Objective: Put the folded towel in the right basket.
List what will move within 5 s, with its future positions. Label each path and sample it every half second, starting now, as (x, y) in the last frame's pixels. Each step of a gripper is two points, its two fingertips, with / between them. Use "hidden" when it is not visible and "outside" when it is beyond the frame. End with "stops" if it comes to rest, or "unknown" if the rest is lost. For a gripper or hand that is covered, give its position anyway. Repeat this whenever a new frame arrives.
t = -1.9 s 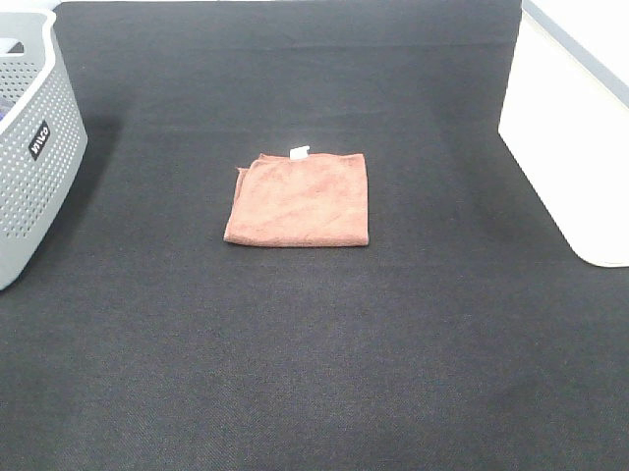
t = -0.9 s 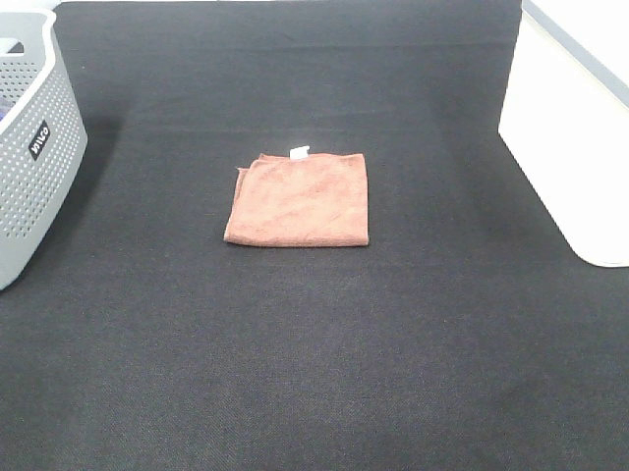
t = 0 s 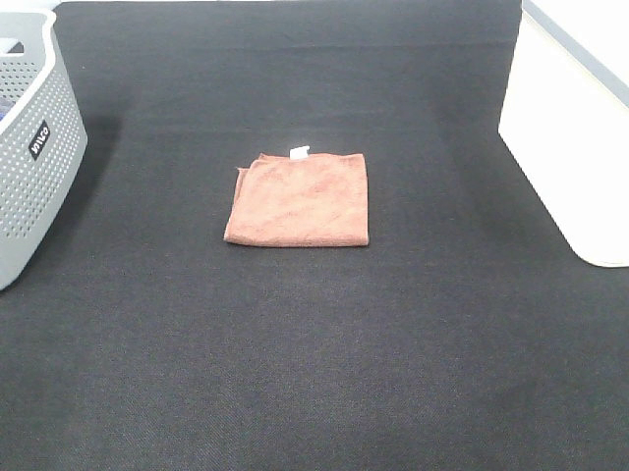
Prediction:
black robot gripper: outside outside outside outside outside outside outside (441, 91)/(499, 95) (389, 147)/(440, 159) (346, 194)/(387, 211) (341, 204)/(361, 210)

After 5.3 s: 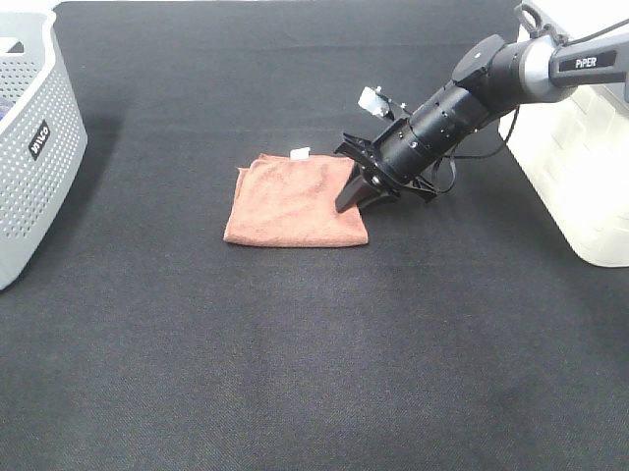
folded orange towel: (299, 201) (318, 183) (355, 148) (455, 87) (578, 29) (623, 14) hidden hidden hidden hidden hidden
black robot gripper: (338, 210)/(343, 210) (348, 170)/(351, 172) (364, 100)/(367, 103) outside outside outside outside outside outside outside outside

